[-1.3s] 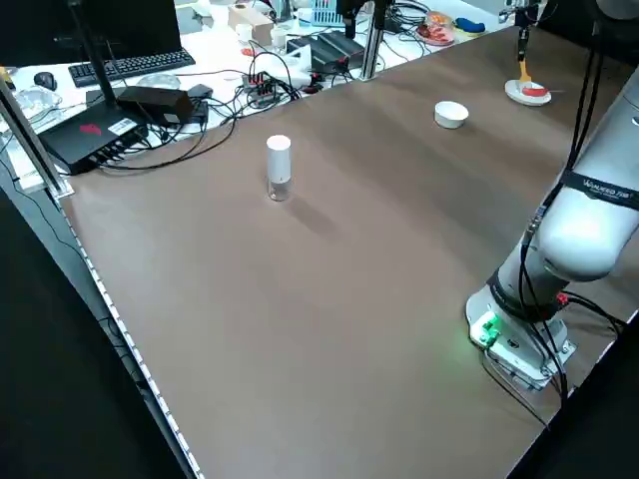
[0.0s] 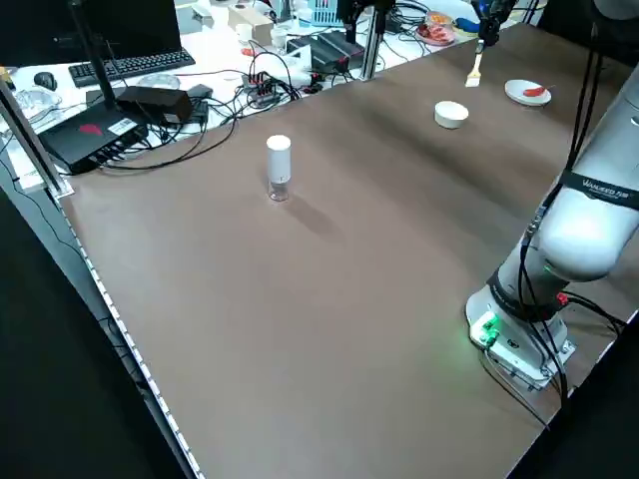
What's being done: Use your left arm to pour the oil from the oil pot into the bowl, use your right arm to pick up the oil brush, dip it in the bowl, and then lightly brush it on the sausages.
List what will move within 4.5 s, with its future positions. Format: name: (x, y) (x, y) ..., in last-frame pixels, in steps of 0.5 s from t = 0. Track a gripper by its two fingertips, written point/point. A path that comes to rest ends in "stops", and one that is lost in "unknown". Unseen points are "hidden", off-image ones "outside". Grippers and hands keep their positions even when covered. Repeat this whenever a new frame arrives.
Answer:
orange-handled oil brush: (475, 70) (469, 82) (462, 93) (457, 103) (453, 105) stops
right gripper: (478, 53)/(480, 54) (471, 66)/(474, 67) (465, 80)/(467, 81) (459, 90)/(463, 92) (457, 89)/(465, 95) (459, 80)/(470, 89) (465, 63)/(478, 71) outside outside outside
left gripper: (350, 42)/(378, 40) (349, 45)/(377, 43) (347, 49)/(376, 47) (345, 52)/(375, 50) (345, 54)/(375, 51) (344, 55)/(374, 52) (345, 55)/(375, 52) stops

